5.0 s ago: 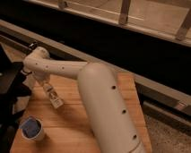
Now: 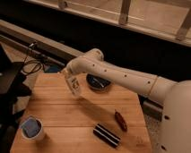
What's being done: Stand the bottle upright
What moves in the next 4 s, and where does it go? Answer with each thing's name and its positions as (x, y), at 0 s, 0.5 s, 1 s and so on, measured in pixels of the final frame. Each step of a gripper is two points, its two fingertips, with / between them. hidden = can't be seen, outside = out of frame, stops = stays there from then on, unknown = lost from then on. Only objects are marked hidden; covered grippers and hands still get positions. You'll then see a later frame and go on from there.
small clear bottle with label: (73, 84) (73, 84) (73, 84) (73, 83) (74, 83) (74, 83) (74, 84) (76, 85) (76, 87)
robot's right gripper: (65, 72)/(67, 70) (65, 70)/(67, 69) (66, 69)/(68, 67) (68, 67)/(69, 66) (70, 67)/(71, 66) (70, 70)/(72, 69) (70, 72)/(73, 70) (68, 79)/(78, 70) (67, 81)/(79, 70)

